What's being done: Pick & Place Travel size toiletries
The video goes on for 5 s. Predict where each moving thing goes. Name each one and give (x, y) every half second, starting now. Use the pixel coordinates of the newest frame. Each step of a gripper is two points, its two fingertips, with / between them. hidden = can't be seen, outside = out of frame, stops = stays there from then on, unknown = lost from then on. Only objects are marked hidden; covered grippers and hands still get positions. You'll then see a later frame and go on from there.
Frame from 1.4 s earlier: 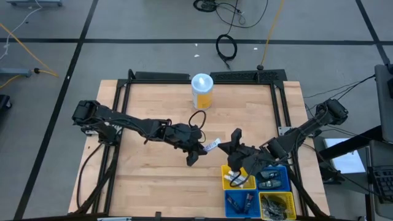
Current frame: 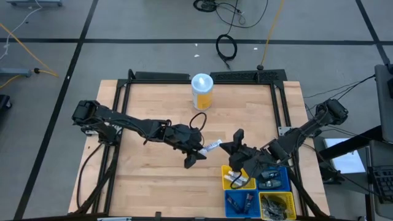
small white tube: (211, 147) (222, 157) (233, 167) (242, 175) stops
robot's left gripper: (206, 151)/(207, 158) (203, 149)/(204, 160) (203, 149)/(204, 159) (205, 148)/(205, 159) (207, 137)/(208, 149) (189, 120)/(190, 133) (170, 112)/(172, 123) (165, 116)/(167, 127) (158, 122)/(161, 131) (158, 127)/(160, 137) (158, 127)/(160, 137)
robot's right gripper: (220, 144)/(220, 144) (229, 155)/(229, 155) (247, 174)/(247, 174) (248, 173)/(248, 173) (242, 166)/(242, 162) (246, 145)/(246, 142) (249, 123)/(249, 122) (243, 124)/(243, 124) (245, 129)/(245, 129) stops

